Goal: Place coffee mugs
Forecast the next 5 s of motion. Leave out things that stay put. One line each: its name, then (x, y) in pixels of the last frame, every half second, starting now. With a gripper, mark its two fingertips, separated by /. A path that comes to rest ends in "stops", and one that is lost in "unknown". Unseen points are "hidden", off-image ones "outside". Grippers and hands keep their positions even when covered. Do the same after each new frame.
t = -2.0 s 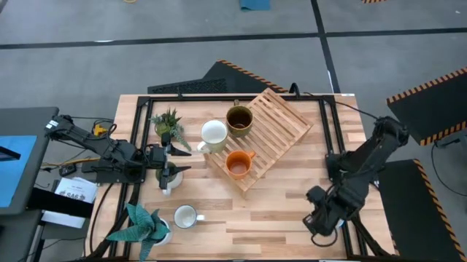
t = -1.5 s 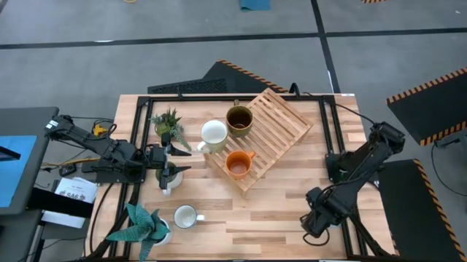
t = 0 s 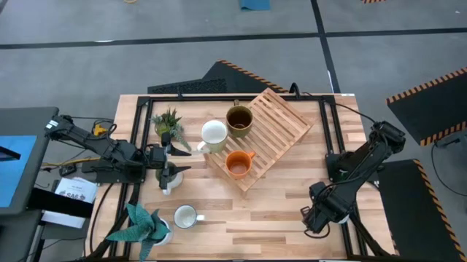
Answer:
light blue mug: (336, 215) (335, 215) hidden (287, 218) (277, 164) hidden hidden hidden hidden hidden hidden
robot's right gripper: (324, 211)/(329, 209) (322, 211)/(328, 210) (323, 211)/(327, 209) (309, 223)/(310, 222) (282, 172)/(283, 171) (267, 149)/(268, 148) (264, 154)/(264, 153) (264, 151)/(265, 150) (264, 152)/(265, 150) (263, 155)/(266, 151) (262, 153)/(267, 146)

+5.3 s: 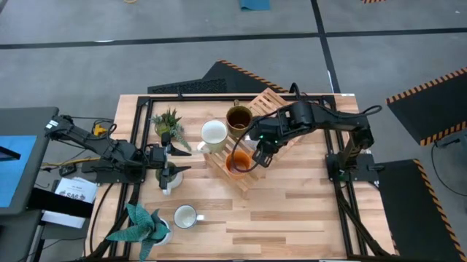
robot's left gripper: (191, 156)/(191, 167) (191, 156)/(191, 167) (191, 156)/(191, 167) (191, 156)/(191, 167) (191, 156)/(191, 167) (192, 159)/(191, 170) (179, 184)/(178, 193) (174, 178)/(175, 187) (173, 177)/(175, 185) (173, 177)/(175, 186) (174, 180)/(174, 181)
robot's right gripper: (260, 151)/(264, 144) (264, 154)/(266, 146) (293, 136)/(298, 129) (279, 176)/(281, 168) (262, 187)/(262, 178) stops

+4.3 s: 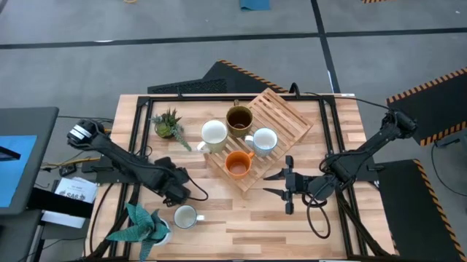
white mug with green interior: hidden hidden hidden (198, 164) (231, 124) (264, 84) (259, 86) (257, 84) (257, 99) (254, 166) (253, 220)
robot's left gripper: (173, 177)/(175, 186) (173, 182)/(174, 183) (178, 184)/(178, 185) (197, 175)/(197, 176) (235, 117)/(235, 118) (265, 94)/(266, 95) (262, 93)/(262, 94) (260, 94)/(260, 94) (254, 100)/(254, 101) (237, 187)/(237, 187) (244, 230)/(244, 230)
robot's right gripper: (263, 189)/(263, 180) (263, 189)/(263, 180) (263, 189)/(263, 180) (263, 189)/(263, 180) (263, 189)/(263, 179) (262, 187)/(263, 178) (262, 186)/(262, 177) (273, 131)/(279, 124) (281, 112)/(286, 106) (292, 119)/(297, 108) (291, 131)/(295, 119)

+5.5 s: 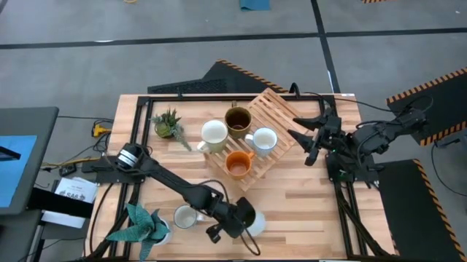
white mug with green interior: (250, 221) (250, 218) (250, 217) (250, 216) (250, 216) (250, 216) (251, 216) hidden hidden (301, 195) (301, 197)
robot's left gripper: (241, 228)/(241, 228) (242, 221)/(241, 223) (248, 215)/(241, 222) (233, 208)/(228, 217) (213, 189)/(210, 200) (203, 171)/(202, 183) stops
robot's right gripper: (289, 130)/(293, 119) (288, 134)/(292, 123) (288, 137)/(292, 126) (282, 169)/(283, 157) (269, 206)/(269, 195) (252, 222)/(252, 220) (264, 214)/(264, 214) (290, 200)/(290, 199) (310, 191)/(310, 190) (307, 182)/(308, 181) (306, 184)/(311, 176)

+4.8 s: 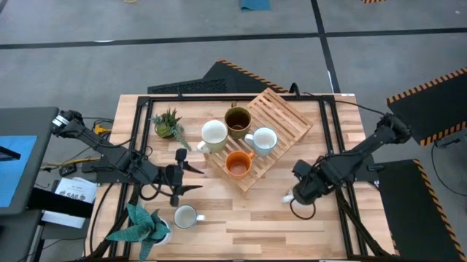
white mug with green interior: (301, 196) (301, 198) (301, 202) (296, 197) (274, 135) (273, 92) (265, 105) (263, 109) stops
robot's right gripper: (305, 181)/(308, 178) (308, 188)/(314, 179) (309, 188)/(311, 184) (301, 194)/(301, 193) (284, 118)/(284, 117) (288, 90)/(289, 89) (275, 101)/(276, 100) (271, 104)/(273, 103) (271, 104)/(273, 103) (271, 103)/(274, 101) (269, 104)/(277, 99)

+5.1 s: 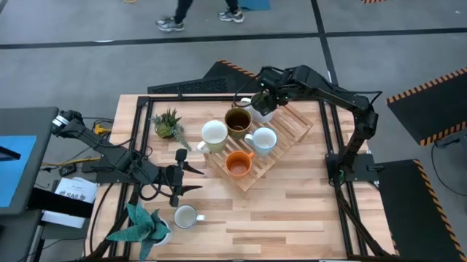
robot's left gripper: (204, 174)/(202, 186) (204, 174)/(202, 186) (204, 175)/(202, 186) (204, 179)/(201, 190) (204, 179)/(202, 190) (192, 202)/(187, 212) (190, 211)/(185, 220) (191, 202)/(188, 210) (185, 201)/(183, 208) (185, 202)/(184, 205) (195, 209)/(195, 209)
robot's right gripper: (269, 104)/(277, 99) (274, 103)/(282, 98) (283, 110)/(291, 104) (292, 150)/(298, 143) (272, 175)/(276, 166) (270, 177)/(274, 168) stops

